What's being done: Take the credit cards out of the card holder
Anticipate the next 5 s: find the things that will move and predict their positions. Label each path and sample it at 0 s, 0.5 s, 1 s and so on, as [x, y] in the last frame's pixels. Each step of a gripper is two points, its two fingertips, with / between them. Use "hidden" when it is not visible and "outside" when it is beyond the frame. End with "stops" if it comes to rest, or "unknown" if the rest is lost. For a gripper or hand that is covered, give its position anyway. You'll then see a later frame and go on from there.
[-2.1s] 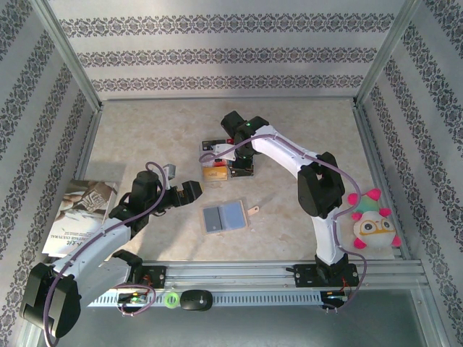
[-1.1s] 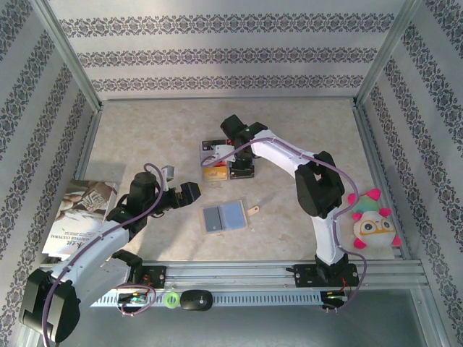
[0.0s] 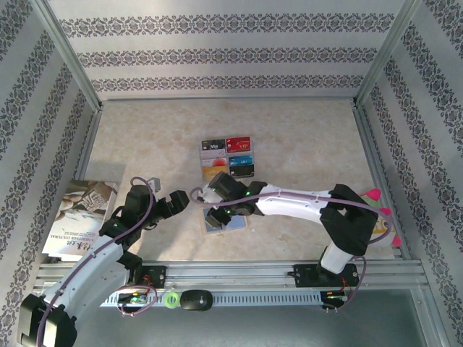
robot's left gripper: [168, 206]/[187, 197] [167, 209]/[186, 200] [174, 210]/[188, 204] [189, 218]/[200, 215] [199, 214]/[209, 212] [201, 209]/[207, 209] [206, 213]/[206, 213] [216, 216]/[216, 216] [236, 220]/[240, 219] [222, 209]/[230, 209] [204, 211]/[216, 211]
robot's right gripper: [209, 219]/[213, 214] [209, 227]/[212, 222] [210, 222]/[210, 222] [217, 214]/[217, 213] [216, 213]/[216, 213] [216, 214]/[217, 213] [216, 213]/[216, 213] [219, 208]/[224, 206] [242, 200]/[246, 199] [233, 210]/[235, 209] [236, 223]/[238, 222]

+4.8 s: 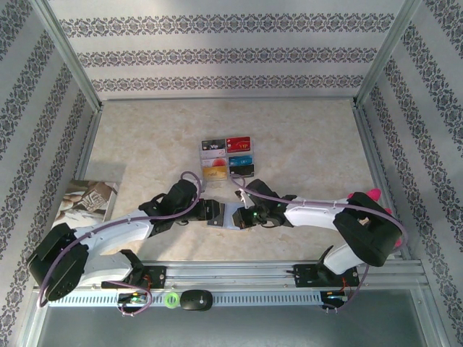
black credit card: [216, 215] [216, 215] [216, 215] [218, 215] [219, 215] [224, 215] [226, 215] [226, 214] [230, 214] [233, 215] [237, 215]
robot's left gripper: [210, 208]/[219, 208] [199, 211]/[214, 212] [204, 215]/[218, 218] [208, 212]/[221, 216] [212, 214]/[222, 216] [217, 213]/[223, 215] stops
robot's right gripper: [234, 221]/[234, 221] [231, 213]/[235, 212] [228, 211]/[232, 209] [231, 213]/[234, 212] [231, 214]/[234, 213] [229, 214]/[232, 214] [232, 214]/[235, 214] [232, 213]/[233, 214] [236, 213]/[236, 213] [246, 214]/[246, 214] [246, 215]/[246, 215]

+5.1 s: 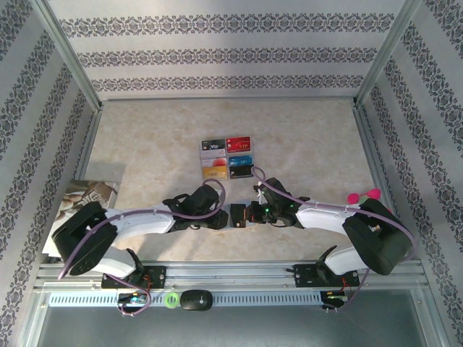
black credit card: [238, 215] [238, 214] [241, 209] [246, 202] [247, 189] [241, 182] [235, 184] [237, 173] [240, 159] [241, 168] [241, 169]
robot's left gripper: [220, 219]/[226, 220] [226, 218]/[229, 219] [227, 219]/[230, 219] [222, 214]/[232, 215] [220, 190]/[229, 191] [229, 183]/[232, 185] [231, 183]/[232, 184] [234, 172]/[234, 172] [239, 159]/[239, 159] [245, 170]/[245, 170] [245, 168]/[245, 168]
robot's right gripper: [246, 215]/[246, 215] [242, 214]/[245, 214] [241, 212]/[242, 212] [251, 206]/[252, 206] [251, 188]/[251, 188] [246, 181]/[246, 181] [240, 183]/[241, 183] [252, 180]/[254, 180] [274, 186]/[277, 186] [280, 188]/[282, 188] [280, 188]/[282, 189]

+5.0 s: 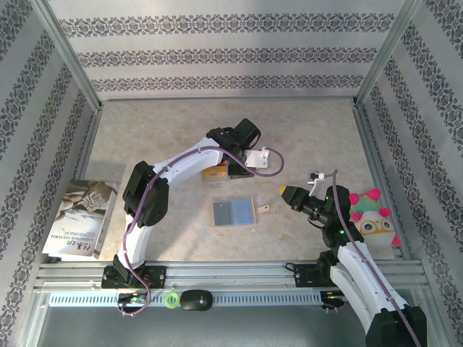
robot's left gripper: [245, 168]/[245, 168] [245, 169]/[245, 170] [243, 166]/[243, 166] [241, 166]/[241, 167] [242, 162]/[242, 166] [209, 132]/[225, 142] [169, 166]/[192, 166] [168, 175]/[191, 175] [176, 183]/[193, 182] [198, 208]/[207, 208] [215, 211]/[218, 211]
robot's right gripper: [280, 188]/[282, 189] [281, 188]/[283, 189] [280, 188]/[282, 189] [280, 188]/[282, 189] [280, 188]/[282, 189] [243, 211]/[249, 210] [217, 218]/[224, 213] [219, 221]/[226, 213] [223, 214]/[223, 214] stops

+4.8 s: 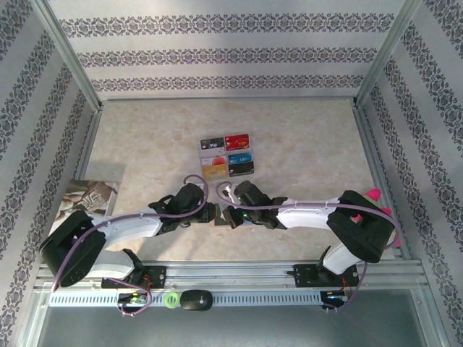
beige card holder with blue sleeves: [233, 212] [233, 213] [234, 213] [234, 213] [235, 213] [239, 216] stops
black credit card: [222, 214] [223, 214] [224, 214] [224, 214] [224, 214] [227, 219] [229, 221] [229, 221] stops
robot's left gripper: [208, 211]/[214, 211] [217, 214]/[217, 214] [219, 215]/[219, 215] [218, 215]/[221, 215] [230, 212]/[232, 212] [246, 219]/[249, 220] [244, 223]/[251, 225] [220, 216]/[226, 216] [223, 211]/[229, 212] [213, 205]/[223, 208] [212, 215]/[221, 217]
robot's right gripper: [224, 214]/[225, 214] [225, 214]/[225, 214] [235, 213]/[237, 213] [258, 203]/[266, 203] [263, 201]/[268, 201] [263, 206]/[266, 206] [260, 207]/[264, 208] [246, 213]/[248, 213] [257, 220]/[260, 220] [235, 209]/[239, 209] [232, 214]/[236, 214]

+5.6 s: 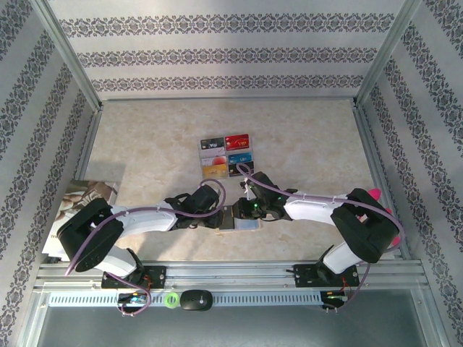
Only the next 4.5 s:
robot's left gripper: [212, 217]/[220, 219] [215, 218]/[218, 219] [216, 218]/[218, 219] [216, 218]/[218, 219] [216, 219]/[218, 219] [215, 220]/[219, 220] [220, 214]/[225, 215] [222, 218]/[226, 219] stops
robot's right gripper: [233, 213]/[237, 213] [233, 213]/[236, 214] [234, 214]/[237, 214] [236, 217]/[239, 218] [235, 217]/[236, 217] [244, 216]/[245, 216] [239, 213]/[242, 213] [235, 219]/[238, 219] [239, 221]/[243, 222] [240, 222]/[240, 223]

